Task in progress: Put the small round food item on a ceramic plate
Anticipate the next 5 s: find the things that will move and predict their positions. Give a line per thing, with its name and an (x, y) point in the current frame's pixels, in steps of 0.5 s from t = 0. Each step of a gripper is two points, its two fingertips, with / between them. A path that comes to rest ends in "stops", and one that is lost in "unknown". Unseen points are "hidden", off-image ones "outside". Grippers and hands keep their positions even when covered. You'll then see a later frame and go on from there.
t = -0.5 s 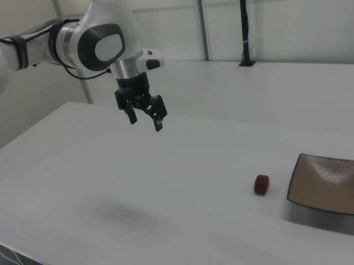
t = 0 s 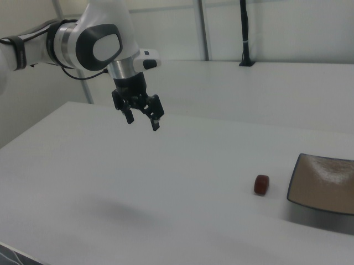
small reddish-brown food item: (262, 185) (262, 185) (262, 185) (262, 185) (262, 185) (262, 185) (262, 185) (262, 185) (262, 185) (264, 174) (267, 162)
gripper: (157, 129)/(133, 123) (158, 128)/(135, 122) (177, 120)/(154, 115) (211, 128)/(188, 124) (243, 155)/(219, 150) (262, 172)/(238, 166) (271, 176)/(247, 171) (273, 180)/(250, 176) (275, 186)/(252, 182) (268, 186)/(262, 185) (272, 169)/(267, 168)

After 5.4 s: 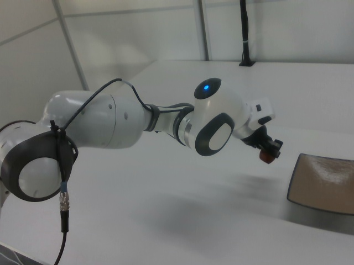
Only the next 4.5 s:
small reddish-brown food item: (269, 153) (298, 159) (322, 165) (330, 172) (338, 178) (344, 184) stops
gripper: (278, 155)/(274, 154) (310, 156)/(307, 154) (330, 169)/(327, 167) (334, 175)/(323, 169) (338, 177)/(317, 165) (332, 174)/(308, 159) (281, 167)/(253, 154) (219, 155)/(194, 142) (173, 129)/(150, 120) (159, 127)/(135, 120)

